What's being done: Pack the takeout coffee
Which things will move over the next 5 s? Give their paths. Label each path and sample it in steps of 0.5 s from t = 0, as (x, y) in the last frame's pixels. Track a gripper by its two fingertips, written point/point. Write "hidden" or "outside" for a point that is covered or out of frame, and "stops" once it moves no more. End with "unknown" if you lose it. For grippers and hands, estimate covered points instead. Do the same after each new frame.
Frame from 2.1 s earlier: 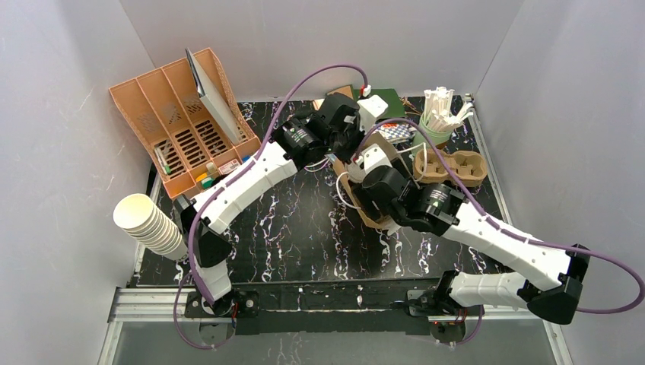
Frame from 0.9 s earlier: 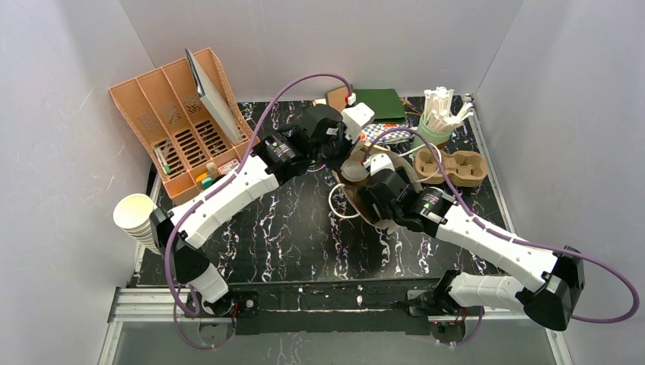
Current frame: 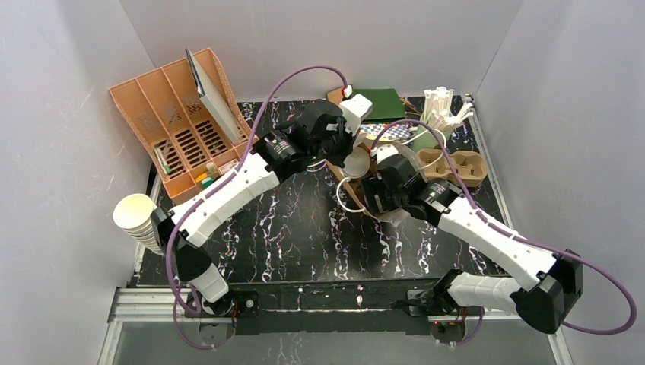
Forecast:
white-lidded coffee cup: (356, 163) (359, 168) (360, 167) (358, 164) (355, 168) (356, 170) (359, 176) (356, 166) (352, 157) stops
robot's left gripper: (352, 150)/(353, 151) (356, 159)/(358, 160) (351, 154)/(353, 156) (349, 155)/(350, 156) (349, 157)/(350, 158) (347, 157)/(348, 158) (341, 163)/(342, 164) (340, 157)/(342, 158) (343, 143)/(345, 144) (345, 143)/(347, 144) (348, 145)/(350, 146)
robot's right gripper: (371, 202)/(395, 192) (373, 209)/(397, 200) (376, 199)/(401, 193) (380, 190)/(405, 188) (373, 200)/(397, 194) (373, 205)/(397, 199) (377, 201)/(403, 198) (377, 198)/(403, 195) (360, 196)/(384, 186) (363, 205)/(387, 193) (373, 196)/(398, 187)

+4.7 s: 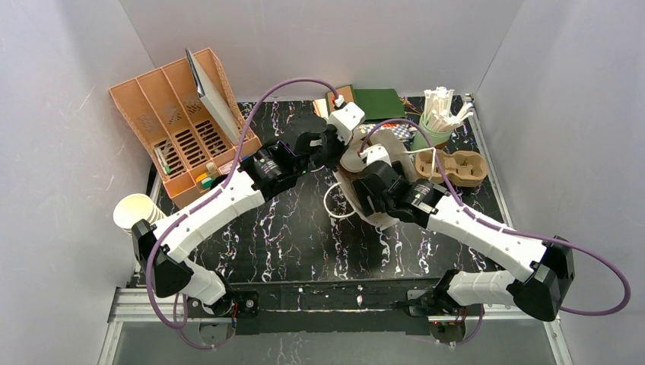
brown paper bag: (375, 178) (380, 171) (380, 172) (383, 179) (387, 186) (386, 195) (382, 202) (376, 204) (371, 204) stops
white-lidded coffee cup: (354, 159) (356, 155) (356, 156) (357, 166) (359, 176) (358, 188) (352, 199) (345, 203) stops
robot's left gripper: (347, 144)/(348, 145) (349, 146)/(350, 147) (350, 146)/(352, 147) (355, 151)/(356, 152) (358, 160)/(359, 161) (356, 170)/(357, 171) (349, 179)/(350, 180) (344, 180)/(346, 180) (340, 174)/(341, 174) (336, 171)/(337, 171) (334, 169)/(336, 170)
robot's right gripper: (369, 200)/(393, 190) (371, 192)/(395, 184) (367, 193)/(391, 184) (371, 199)/(395, 189) (372, 210)/(396, 201) (373, 224)/(397, 215) (370, 229)/(394, 221) (367, 228)/(390, 220) (362, 225)/(385, 217) stops

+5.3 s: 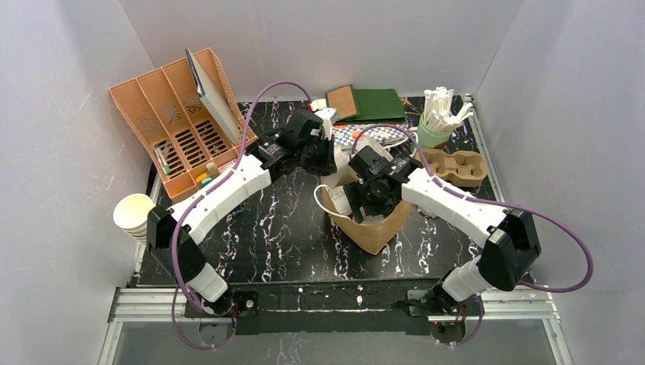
brown paper bag: (368, 200) (367, 199) (367, 200) (369, 204) (367, 204) (366, 201) (362, 198) (355, 192) (347, 180) (340, 168) (338, 164)
white-lidded coffee cup: (343, 200) (343, 196) (344, 195) (345, 197) (345, 197) hidden hidden (337, 190) (330, 179) (323, 167) (321, 164)
white-lidded coffee cup: (372, 214) (374, 210) (376, 209) (379, 211) (378, 211) hidden hidden (371, 204) (363, 189) (355, 175) (353, 171)
robot's left gripper: (334, 169)/(336, 170) (334, 168)/(336, 169) (334, 169)/(335, 169) (332, 171)/(333, 171) (331, 171)/(332, 171) (328, 170)/(329, 171) (325, 169)/(327, 169) (321, 165)/(322, 166) (308, 148)/(310, 148) (301, 135)/(306, 136) (293, 115)/(310, 119)
robot's right gripper: (359, 223)/(382, 215) (360, 219)/(388, 210) (361, 216)/(389, 205) (357, 213)/(385, 202) (357, 210)/(384, 199) (351, 197)/(379, 186) (342, 179)/(370, 167) (357, 128)/(385, 122) (430, 87)/(440, 90) (430, 90)/(439, 94) (433, 85)/(439, 88)

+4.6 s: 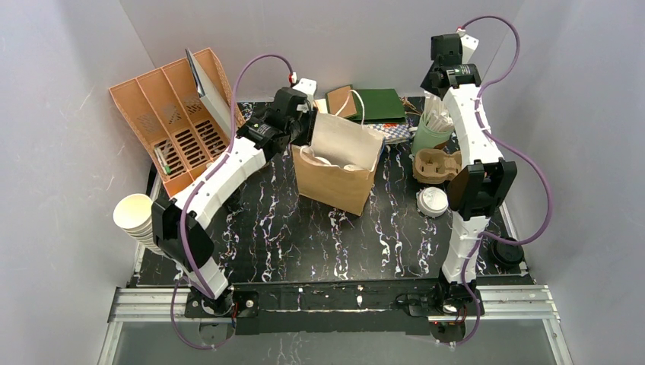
white wrapped straw: (435, 113) (435, 113) (435, 113) (434, 107) (411, 64) (385, 98) (365, 130) (353, 154) (348, 164) stops
robot's left gripper: (298, 132)/(309, 135) (288, 115)/(306, 118) (277, 111)/(296, 115) (276, 112)/(294, 116) (267, 114)/(286, 116) (266, 115)/(285, 116) (269, 119)/(289, 119) (266, 126)/(292, 124) (262, 128)/(293, 127) (268, 127)/(298, 126) (270, 127)/(300, 127)
robot's right gripper: (432, 87)/(440, 91) (432, 85)/(440, 89) (435, 93)/(435, 93) (441, 83)/(441, 83) (442, 50)/(442, 50) (416, 78)/(416, 78) (400, 106)/(400, 106) (374, 104)/(400, 105) (450, 97)/(462, 104) (476, 108)/(481, 112) (472, 111)/(479, 116)

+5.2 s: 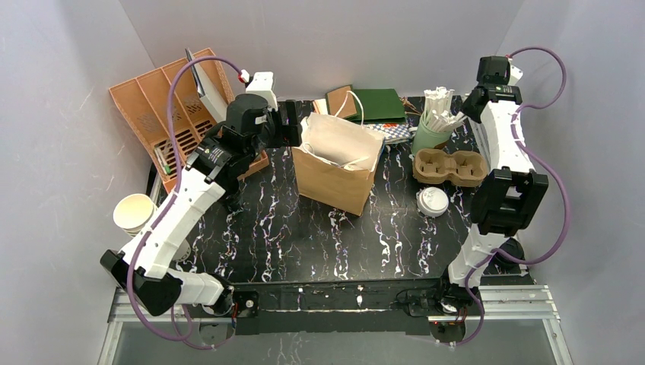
white wrapped straw: (451, 124) (452, 122) (452, 95) (401, 69) (344, 122) (337, 142) (353, 154) stops
robot's left gripper: (270, 126)/(300, 127) (271, 127)/(302, 128) (272, 126)/(301, 127) (262, 121)/(293, 122) (258, 122)/(289, 123) (250, 125)/(283, 125) (239, 165)/(273, 163) (234, 187)/(266, 183) (223, 195)/(254, 191) (220, 186)/(249, 184) (222, 185)/(250, 184)
robot's right gripper: (470, 114)/(473, 117) (474, 109)/(474, 109) (496, 59)/(496, 59) (446, 38)/(446, 38) (372, 88)/(372, 88) (347, 101)/(371, 91) (406, 144)/(438, 142) (408, 174)/(433, 177) (420, 175)/(444, 179) (421, 177)/(445, 180) (415, 180)/(440, 181)

